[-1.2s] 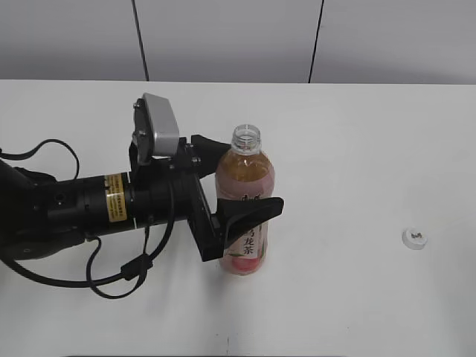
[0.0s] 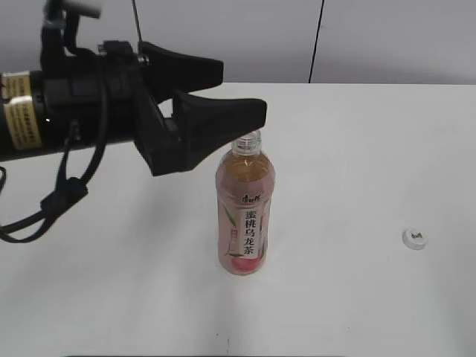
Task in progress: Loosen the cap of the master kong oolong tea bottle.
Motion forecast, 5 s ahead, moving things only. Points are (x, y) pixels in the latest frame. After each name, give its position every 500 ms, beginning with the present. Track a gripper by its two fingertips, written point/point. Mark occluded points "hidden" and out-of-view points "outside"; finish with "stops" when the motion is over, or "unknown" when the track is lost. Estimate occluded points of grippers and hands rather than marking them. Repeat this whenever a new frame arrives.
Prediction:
robot's left gripper: (230, 77)/(256, 109) (215, 50)/(238, 88) (205, 54)/(228, 99) (134, 34)/(172, 55) (4, 29)/(48, 42) outside stops

